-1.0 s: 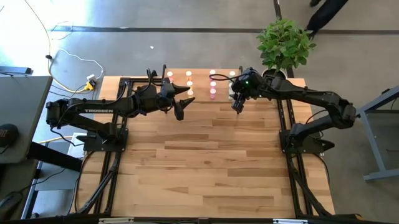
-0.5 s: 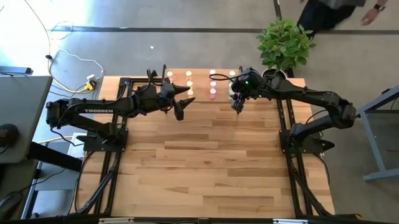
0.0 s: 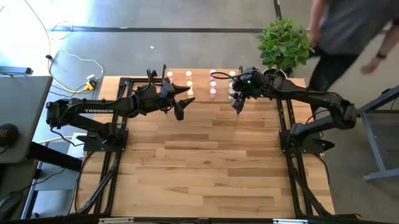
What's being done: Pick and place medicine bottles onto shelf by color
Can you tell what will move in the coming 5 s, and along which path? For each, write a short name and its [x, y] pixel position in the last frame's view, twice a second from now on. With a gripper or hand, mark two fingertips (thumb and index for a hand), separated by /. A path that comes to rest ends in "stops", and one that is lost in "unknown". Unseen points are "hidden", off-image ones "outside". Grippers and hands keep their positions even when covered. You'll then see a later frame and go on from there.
black mat with striped edges: hidden hidden hidden hidden hidden hidden hidden [365, 205] [353, 176] [338, 136] [325, 90]
hand on the left: [314, 45]/[309, 48] [324, 76]/[321, 81] [334, 107]/[333, 115] [341, 133]/[342, 141] [338, 136]/[338, 141] [337, 136]/[336, 141] [333, 132]/[333, 138] [331, 111]/[329, 115] [331, 79]/[325, 83] [329, 61]/[322, 66] outside
hand on the right: [361, 69]/[362, 73] [352, 122]/[352, 126] [344, 174]/[342, 179] [336, 216]/[333, 221] [334, 216]/[332, 221] [335, 214]/[333, 220] [349, 213]/[350, 220] [370, 194]/[375, 203] [366, 132]/[370, 140] [360, 93]/[363, 100] outside
robot's left gripper: [191, 88]/[195, 98] [189, 89]/[192, 99] [174, 100]/[175, 111] [162, 116]/[162, 127] [159, 123]/[157, 133] [160, 125]/[159, 135] [160, 125]/[158, 135] [153, 106]/[157, 111] stops
robot's right gripper: [230, 95]/[232, 90] [226, 89]/[229, 84] [217, 91]/[220, 86] [211, 84]/[214, 80] [211, 79]/[213, 76] [214, 85]/[216, 81] [215, 94]/[217, 89] [218, 108]/[221, 101] [226, 127]/[228, 119] [242, 136]/[242, 130] [250, 126]/[250, 120]

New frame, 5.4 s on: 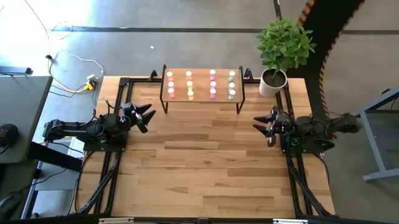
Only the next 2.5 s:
black mat with striped edges: [315, 53] [342, 50] [357, 54] [372, 50] hidden hidden

